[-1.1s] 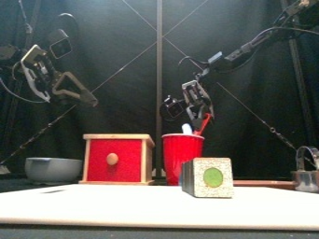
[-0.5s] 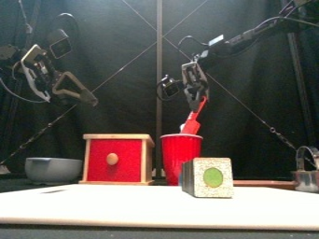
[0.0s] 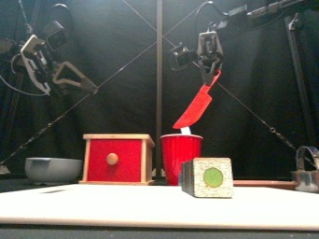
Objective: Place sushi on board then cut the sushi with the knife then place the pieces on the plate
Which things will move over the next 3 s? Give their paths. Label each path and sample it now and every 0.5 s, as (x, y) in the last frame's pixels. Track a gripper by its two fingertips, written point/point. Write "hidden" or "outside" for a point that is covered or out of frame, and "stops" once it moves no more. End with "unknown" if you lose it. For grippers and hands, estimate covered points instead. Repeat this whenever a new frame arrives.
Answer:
red plastic knife: (196, 105) (187, 89) (197, 94) (190, 110) (187, 113) (186, 116) (186, 119)
robot's left gripper: (88, 85)/(88, 85) (91, 78)/(91, 78) (94, 69)/(94, 69) (99, 70)/(93, 55) (116, 94)/(111, 76) (137, 111)/(134, 98) (145, 118)/(142, 107)
robot's right gripper: (204, 80)/(204, 82) (207, 66)/(207, 68) (227, 72)/(226, 74) (225, 86)/(224, 88) (222, 91)/(221, 93) stops

